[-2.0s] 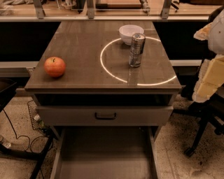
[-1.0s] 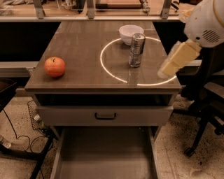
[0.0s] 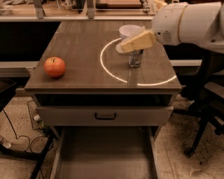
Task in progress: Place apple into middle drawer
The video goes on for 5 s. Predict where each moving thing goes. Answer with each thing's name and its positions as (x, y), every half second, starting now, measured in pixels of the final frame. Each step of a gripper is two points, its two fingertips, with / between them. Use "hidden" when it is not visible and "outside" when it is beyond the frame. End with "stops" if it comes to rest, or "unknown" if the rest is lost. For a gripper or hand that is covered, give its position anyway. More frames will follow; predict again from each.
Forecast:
red apple: (55, 67) (55, 67) (55, 67) (55, 67) (55, 67) (55, 67) (55, 67) (54, 67) (53, 67) (52, 68) (50, 68)
robot gripper: (118, 49)/(153, 1) (100, 41)/(132, 0) (96, 41)/(127, 0) (83, 49)/(110, 10) (69, 58)/(93, 20) (59, 66)/(82, 31) (51, 75)/(73, 42) (47, 79)/(67, 49) (45, 77)/(61, 53) (44, 76)/(55, 57) (42, 75)/(51, 59)

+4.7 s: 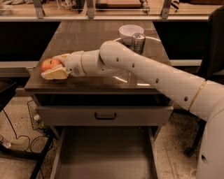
red apple: (51, 68) (49, 68) (47, 68) (46, 68) (46, 72) (58, 97) (69, 125) (77, 149) (80, 151) (80, 151) (76, 152)
robot gripper: (43, 75)/(53, 59) (41, 75)/(50, 59) (39, 76)/(48, 59) (38, 76)/(46, 58) (39, 82)/(45, 61) (50, 110)/(56, 84) (61, 139)/(67, 111) (69, 162)/(77, 135) (72, 163)/(80, 139) (73, 161)/(80, 139) (70, 162)/(76, 141)

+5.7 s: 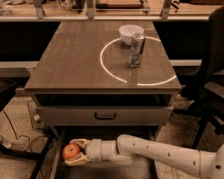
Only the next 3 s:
red apple: (71, 152) (67, 158) (69, 162) (73, 165) (76, 167) (76, 167) (77, 164)
robot gripper: (66, 163)/(70, 142) (63, 168)/(66, 148) (64, 172)/(68, 152) (68, 175)/(72, 156) (71, 176)/(76, 158) (71, 176)/(76, 158) (72, 174)/(79, 156)

